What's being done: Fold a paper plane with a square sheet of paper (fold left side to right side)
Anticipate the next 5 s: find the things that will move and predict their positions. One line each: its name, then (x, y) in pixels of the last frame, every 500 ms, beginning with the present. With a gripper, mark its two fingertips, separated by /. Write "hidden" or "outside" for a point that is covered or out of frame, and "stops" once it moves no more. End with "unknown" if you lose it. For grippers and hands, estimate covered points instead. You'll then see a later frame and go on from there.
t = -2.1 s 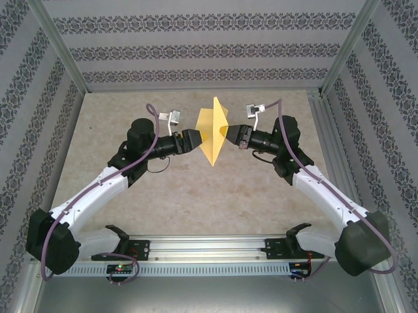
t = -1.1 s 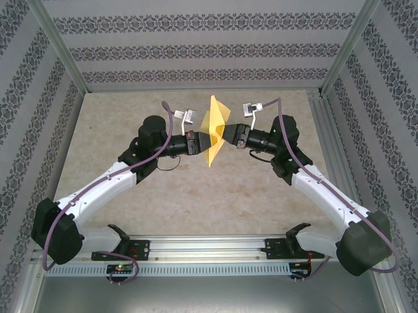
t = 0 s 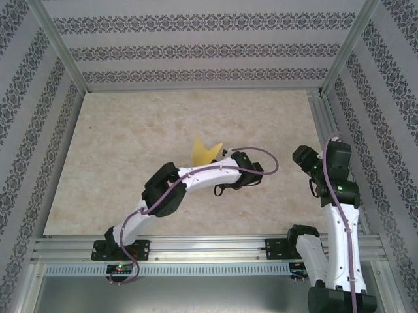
yellow paper sheet: (205, 162) (205, 167) (204, 171) (204, 173) (204, 170) (204, 168) (209, 171) (217, 174) stops
robot's left gripper: (204, 171)/(204, 171) (209, 179)/(215, 184) (193, 160)/(206, 164) (185, 178)/(199, 177) (194, 179)/(195, 179) (199, 166)/(200, 166) (205, 176)/(210, 179) (203, 178)/(216, 183) (198, 179)/(213, 180) (199, 185)/(214, 186) (204, 185)/(209, 185)
robot's right gripper: (298, 152)/(309, 160) (296, 157)/(305, 167) (277, 162)/(287, 170) (272, 160)/(281, 168) (272, 159)/(281, 167) (272, 159)/(281, 167) (275, 163)/(285, 170) (258, 163)/(267, 169) (236, 171)/(245, 177) stops

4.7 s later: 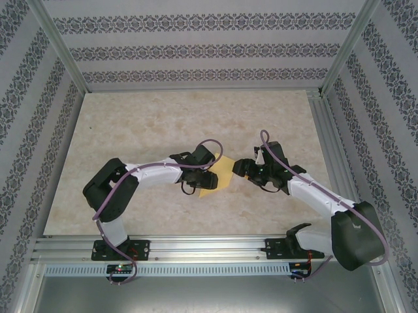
yellow paper sheet: (218, 173) (215, 172) (216, 166) (217, 161) (219, 160) (221, 171) (219, 175) stops
robot's left gripper: (203, 184)/(213, 185) (204, 185)/(206, 185) (207, 183)/(208, 182) (213, 172)/(213, 172) (214, 171)/(214, 170) (212, 182)/(214, 181) (204, 186)/(209, 183) (214, 184)/(217, 183) (215, 187)/(218, 186) (218, 190)/(221, 189) (218, 195)/(220, 195)
robot's right gripper: (233, 170)/(243, 176) (232, 169)/(241, 175) (223, 171)/(233, 178) (220, 164)/(227, 171) (225, 160)/(226, 161) (227, 172)/(227, 172) (227, 177)/(227, 177) stops

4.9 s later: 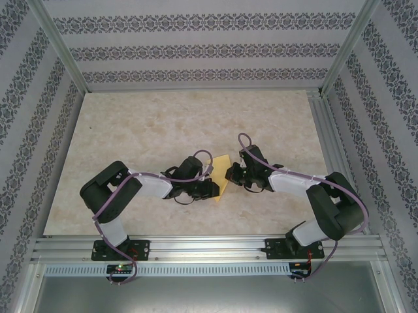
robot's left gripper: (218, 195)/(220, 194) (217, 199)/(219, 198) (218, 198)/(219, 198) (215, 184)/(216, 184) (215, 187)/(216, 186) stops
robot's right gripper: (226, 177)/(226, 177) (226, 177)/(226, 178) (226, 178)/(226, 178) (226, 177)/(226, 177) (225, 177)/(227, 178) (222, 176)/(226, 178) (217, 175)/(219, 176) (214, 175)/(217, 176) (213, 176)/(215, 177) (235, 166)/(237, 167) (234, 179)/(235, 179)

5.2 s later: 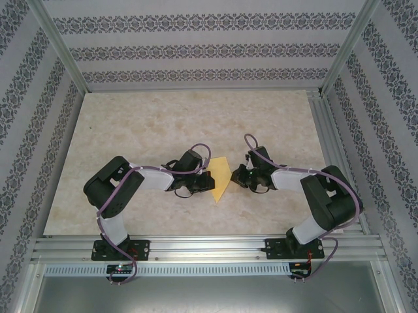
robot's right gripper: (231, 180)/(232, 180) (224, 172)/(227, 174) (225, 173)/(226, 174) (224, 172)/(227, 175) (220, 171)/(223, 174) (217, 171)/(219, 174) stops

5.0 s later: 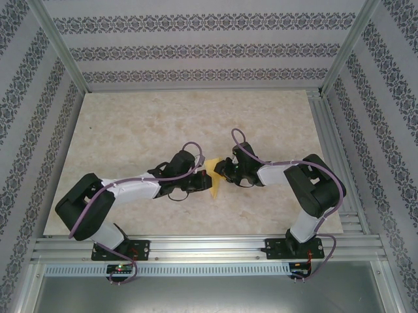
robot's left gripper: (212, 184)/(212, 184) (220, 190)/(221, 190) (219, 192)/(220, 192) (219, 193)/(220, 193) stops

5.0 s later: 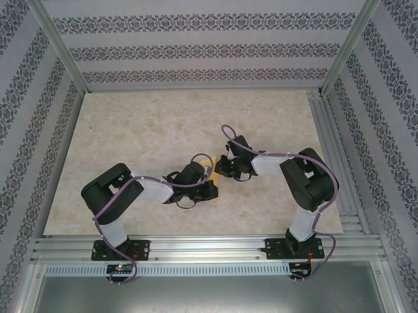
robot's right gripper: (216, 171)/(217, 171) (215, 168)/(216, 168) (215, 161)/(216, 162) (216, 155)/(217, 155) (227, 151)/(228, 152) (211, 164)/(212, 165) (210, 160)/(211, 161) (211, 155)/(213, 156) (219, 145)/(220, 146) (213, 162)/(215, 163) (211, 170)/(213, 171)

